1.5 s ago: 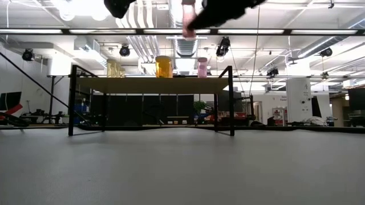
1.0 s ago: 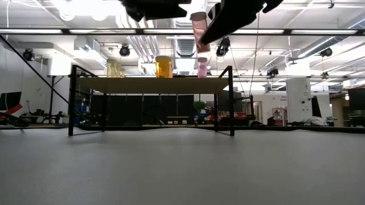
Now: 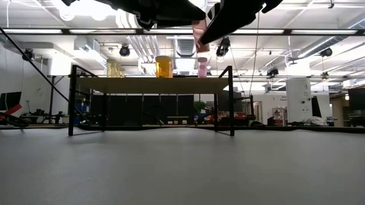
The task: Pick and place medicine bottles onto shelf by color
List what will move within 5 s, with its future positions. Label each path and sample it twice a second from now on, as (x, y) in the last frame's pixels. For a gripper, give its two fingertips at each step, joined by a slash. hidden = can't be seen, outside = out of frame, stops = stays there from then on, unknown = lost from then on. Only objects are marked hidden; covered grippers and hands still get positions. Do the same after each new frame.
pink medicine bottle: (201, 32) (177, 38) (153, 44) (134, 50) (134, 58) (135, 66) stops
robot's left gripper: (196, 19)/(199, 14) (197, 16)/(199, 12) (153, 19)/(157, 17) (133, 44)/(138, 43) (134, 58)/(139, 59) (132, 61)/(137, 62) (129, 61)/(136, 62) (129, 50)/(136, 50) (143, 17)/(147, 13) outside outside
robot's right gripper: (207, 41)/(205, 43) (204, 37)/(202, 40) (219, 10)/(217, 18) (229, 1)/(227, 10) (229, 4)/(226, 13) (229, 4)/(227, 13) (229, 5)/(227, 14) (230, 3)/(228, 12) outside/(248, 5) outside/(247, 2) (265, 8)/(256, 16)

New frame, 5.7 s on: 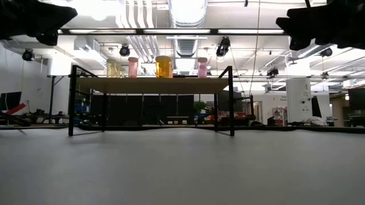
robot's left gripper: (78, 15)/(78, 15) (76, 14)/(76, 14) (77, 20)/(77, 20) (78, 21)/(78, 21) stops
robot's right gripper: (286, 12)/(277, 19) (291, 4)/(282, 12) (297, 6)/(289, 13) (294, 31)/(287, 35) (289, 42)/(284, 45) stops

